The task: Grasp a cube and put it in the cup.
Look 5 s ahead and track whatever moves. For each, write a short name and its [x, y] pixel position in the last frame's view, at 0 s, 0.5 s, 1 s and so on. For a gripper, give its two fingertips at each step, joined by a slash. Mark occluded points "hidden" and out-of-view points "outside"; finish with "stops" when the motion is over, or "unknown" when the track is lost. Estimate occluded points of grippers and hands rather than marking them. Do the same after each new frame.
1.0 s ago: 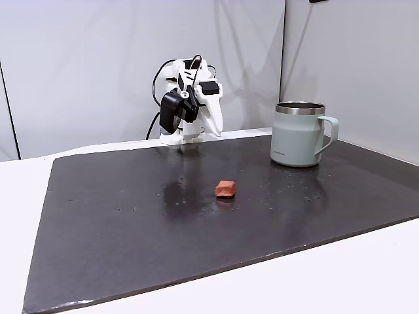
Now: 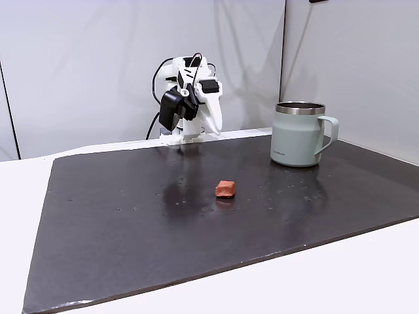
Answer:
gripper: [219, 135]/[219, 135] [220, 109]/[220, 109] [227, 95]/[227, 95] [234, 104]/[234, 104] [234, 128]/[234, 128] [234, 147]/[234, 147] [234, 148]/[231, 148] [224, 159]/[214, 162] [223, 181]/[213, 188] [231, 192]/[224, 200] [231, 195]/[226, 201]

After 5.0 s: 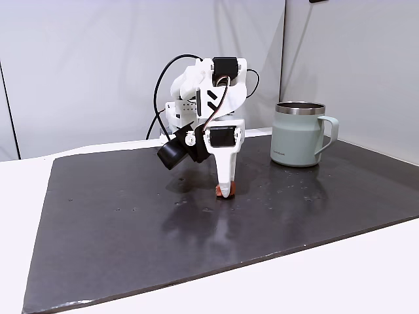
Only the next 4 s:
small red-orange cube: [225, 189] [223, 186] [234, 132] [245, 78] [269, 61] [290, 72] [290, 88] [293, 97] hidden
gripper: [231, 195]/[226, 201] [228, 193]/[226, 195] [231, 125]/[229, 124] [248, 68]/[247, 64] [281, 59]/[283, 54] [292, 80]/[297, 77] [290, 93]/[295, 92] [291, 96]/[309, 92] [291, 96]/[310, 92]

